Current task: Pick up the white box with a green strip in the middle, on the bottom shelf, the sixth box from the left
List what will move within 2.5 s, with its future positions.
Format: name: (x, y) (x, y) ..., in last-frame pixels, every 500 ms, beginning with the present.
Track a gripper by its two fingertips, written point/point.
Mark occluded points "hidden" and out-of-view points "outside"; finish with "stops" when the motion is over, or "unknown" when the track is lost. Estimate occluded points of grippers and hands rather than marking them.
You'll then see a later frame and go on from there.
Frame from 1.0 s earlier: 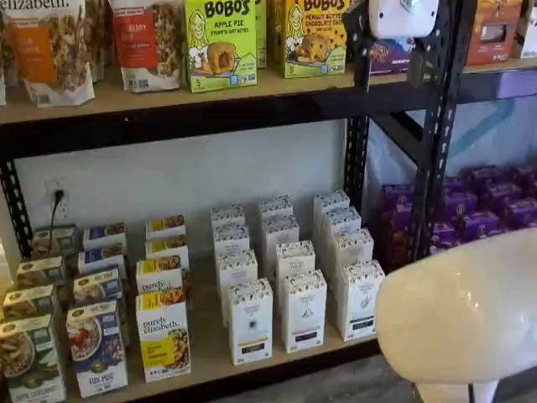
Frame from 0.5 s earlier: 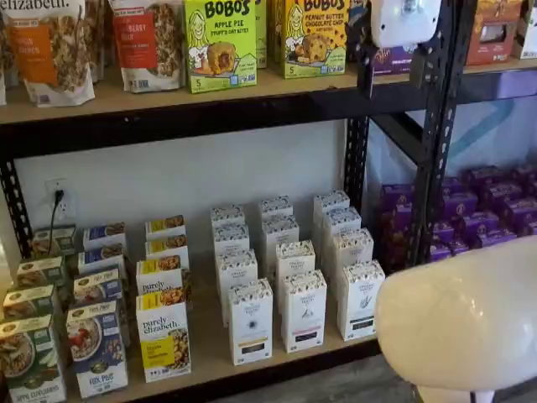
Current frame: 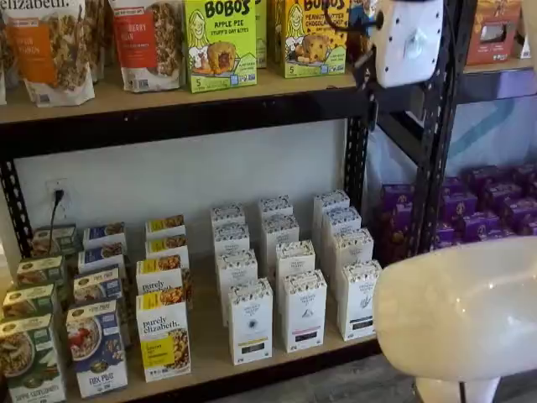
black two-finger gripper: (372, 129)/(417, 122) (366, 186)/(408, 178) (352, 226)/(391, 219) (343, 256)/(380, 249) (349, 276)/(386, 268) (349, 283)/(384, 275)

